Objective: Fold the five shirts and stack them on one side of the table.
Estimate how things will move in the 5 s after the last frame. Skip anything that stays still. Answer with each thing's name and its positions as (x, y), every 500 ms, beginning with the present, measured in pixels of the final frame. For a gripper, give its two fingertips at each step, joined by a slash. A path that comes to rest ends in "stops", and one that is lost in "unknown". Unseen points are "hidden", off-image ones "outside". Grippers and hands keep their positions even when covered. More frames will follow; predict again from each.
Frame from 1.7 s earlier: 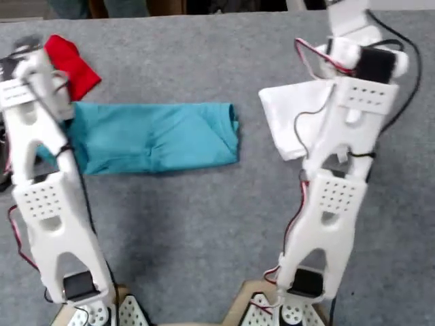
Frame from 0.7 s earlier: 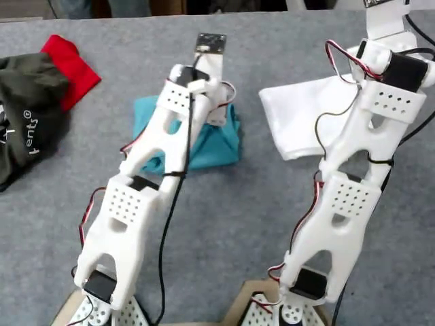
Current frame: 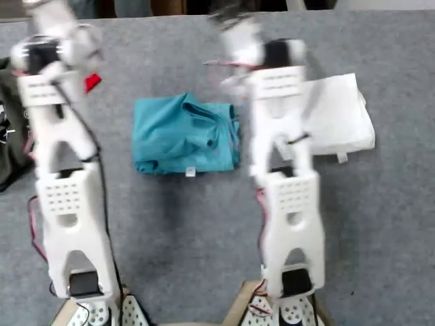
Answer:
left gripper: (92, 67)/(82, 71) (74, 88)/(63, 93) (65, 101)/(54, 106) (68, 104)/(57, 109) (73, 108)/(62, 112) (120, 114)/(108, 116) (150, 114)/(137, 115) (149, 111)/(136, 112) (147, 102)/(133, 103) (144, 107)/(130, 106) (137, 130)/(122, 130)
right gripper: (232, 96)/(246, 93) (225, 130)/(234, 128) (224, 138)/(231, 136) (230, 117)/(239, 113) (236, 97)/(248, 92) (239, 104)/(251, 100) (235, 111)/(247, 107) (228, 115)/(240, 111) (236, 115)/(249, 110) (240, 148)/(252, 145) (238, 162)/(247, 159)

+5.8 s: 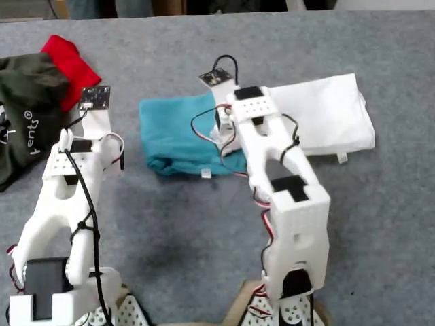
teal shirt: (195, 134) (194, 134) (194, 134) (194, 133) (193, 132) (208, 128) (282, 111) (303, 110) (310, 112) (315, 114) (315, 114)
dark green printed shirt: (27, 114) (27, 114) (27, 114) (27, 114) (27, 114) (27, 114) (27, 114) (27, 114) (27, 114) (35, 119) (75, 145)
left gripper: (119, 170)/(103, 169) (120, 147)/(105, 146) (112, 169)/(95, 168) (112, 172)/(95, 171) (112, 174)/(95, 174) (111, 177)/(95, 176) (111, 177)/(95, 176) (89, 168)/(76, 169) (61, 158)/(52, 159) (48, 154)/(42, 157) (96, 179)/(91, 179)
right gripper: (229, 153)/(236, 151) (228, 130)/(241, 127) (228, 160)/(240, 159) (226, 152)/(236, 151) (224, 144)/(232, 143) (238, 134)/(243, 133) (313, 113)/(319, 114) (327, 106)/(335, 108) (325, 103)/(336, 105) (320, 99)/(333, 101) (300, 92)/(315, 94)

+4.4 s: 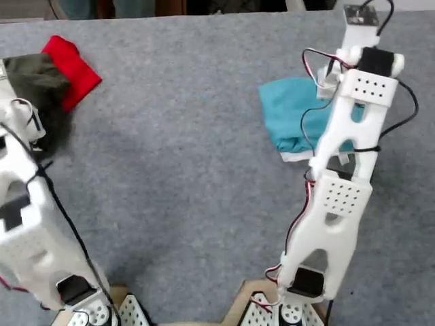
dark green printed shirt: (27, 114) (67, 140) (108, 165) (129, 175) (137, 176) (146, 176) (148, 175) (150, 175) (150, 180) (141, 190) (131, 198)
left gripper: (39, 149)/(33, 152) (87, 174)/(81, 175) (134, 199)/(129, 197) (139, 201)/(130, 201) (114, 188)/(99, 192) (90, 175)/(68, 183) (132, 161)/(112, 163) (175, 155)/(160, 152) (197, 177)/(192, 175) (159, 205)/(154, 202) (102, 228)/(93, 226)
right gripper: (324, 100)/(337, 103) (304, 93)/(318, 95) (285, 87)/(300, 88) (255, 96)/(268, 96) (219, 116)/(229, 115) (183, 137)/(189, 134) (226, 152)/(237, 149) (267, 157)/(283, 155) (293, 126)/(310, 127) (267, 110)/(283, 110) (196, 132)/(208, 129)

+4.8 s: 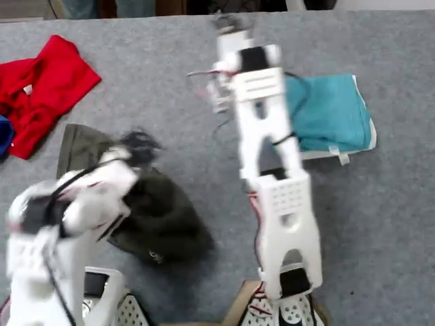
dark green printed shirt: (129, 198) (135, 199) (141, 199) (150, 192) (194, 174) (198, 173) (172, 178) (116, 177) (118, 184) (153, 198) (167, 204)
left gripper: (117, 234)/(112, 231) (80, 218)/(63, 218) (48, 205)/(22, 207) (37, 201)/(14, 204) (114, 192)/(80, 201) (152, 197)/(132, 198) (103, 199)/(94, 198) (54, 188)/(44, 188) (55, 178)/(31, 186) (52, 170)/(25, 184) (58, 171)/(31, 182)
right gripper: (219, 115)/(232, 113) (162, 157)/(171, 154) (125, 185)/(130, 181) (169, 158)/(174, 155) (247, 137)/(253, 137) (250, 130)/(256, 128) (238, 120)/(250, 118) (166, 144)/(179, 138) (162, 173)/(171, 167) (211, 198)/(218, 194) (221, 203)/(235, 196)

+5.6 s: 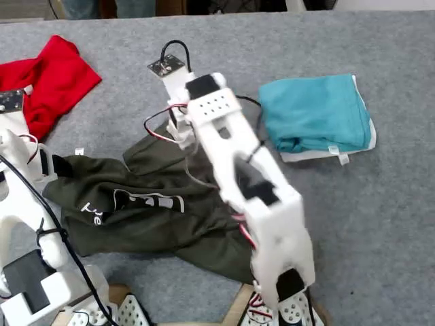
dark green printed shirt: (167, 204) (170, 205) (173, 205) (173, 205) (173, 205) (173, 205) (182, 194) (198, 168) (200, 164) stops
left gripper: (72, 172)/(48, 183) (72, 172)/(48, 183) (73, 172)/(48, 183) (73, 172)/(48, 183) (74, 174)/(49, 185) (74, 173)/(51, 187) (57, 165)/(34, 178) (74, 123)/(52, 143) (119, 89)/(99, 113) (128, 98)/(116, 112) (128, 117)/(124, 119)
right gripper: (182, 153)/(196, 146) (208, 156)/(218, 151) (235, 159)/(240, 157) (217, 142)/(228, 139) (207, 136)/(219, 132) (209, 137)/(216, 134) (228, 108)/(233, 107) (268, 76)/(273, 76) (264, 79)/(270, 78) (261, 82)/(266, 80) (261, 83)/(266, 81)

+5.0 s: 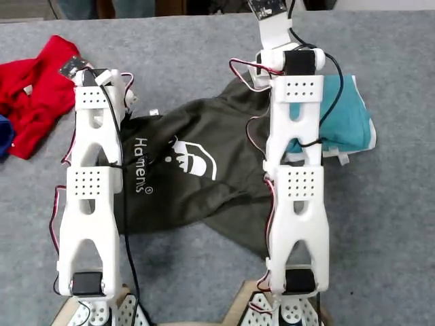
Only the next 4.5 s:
dark green printed shirt: (200, 163) (197, 144) (178, 89) (207, 125) (199, 149) (175, 156) (178, 171) (180, 184) (177, 189) (173, 191)
left gripper: (128, 117)/(124, 119) (113, 90)/(108, 92) (51, 38)/(46, 43) outside outside (60, 108)/(55, 111) (74, 153)/(69, 155) (88, 203)/(83, 204) (88, 231)/(83, 232) (88, 223)/(72, 237)
right gripper: (261, 83)/(266, 81) (252, 45)/(257, 43) (278, 14)/(285, 11) (317, 48)/(329, 43) (272, 43)/(282, 39) (216, 42)/(223, 39) (229, 101)/(235, 98) (245, 169)/(251, 166) (268, 220)/(274, 217) (271, 231)/(279, 227)

